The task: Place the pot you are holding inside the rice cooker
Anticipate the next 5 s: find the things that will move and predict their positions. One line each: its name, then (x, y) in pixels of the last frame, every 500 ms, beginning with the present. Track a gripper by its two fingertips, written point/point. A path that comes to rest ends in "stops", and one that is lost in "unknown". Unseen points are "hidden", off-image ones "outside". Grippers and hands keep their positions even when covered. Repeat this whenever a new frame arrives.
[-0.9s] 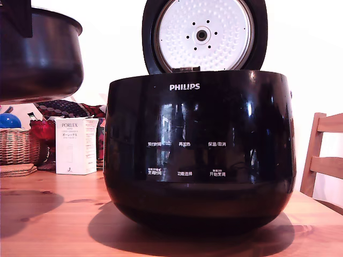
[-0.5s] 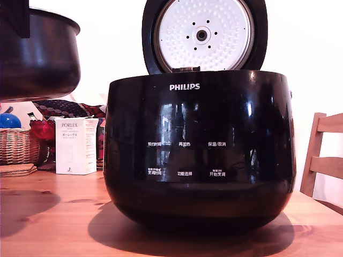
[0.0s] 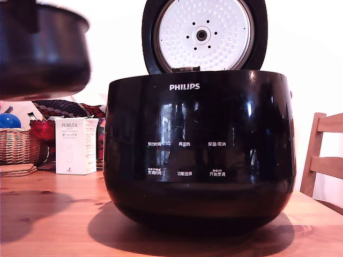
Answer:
black inner pot: (26, 52) (85, 34) (136, 22) (181, 23) (191, 32) (200, 42) (194, 53) (195, 80) (197, 89) (196, 93) (196, 106)
black robot gripper: (34, 33)/(38, 28) (71, 14)/(75, 12) (106, 0)/(111, 0) (150, 0)/(155, 0) (165, 18)/(170, 16) (181, 37)/(185, 32) (162, 49)/(168, 45) (156, 73)/(163, 69) (156, 82)/(162, 78) (158, 83)/(165, 79) (156, 80)/(165, 76)

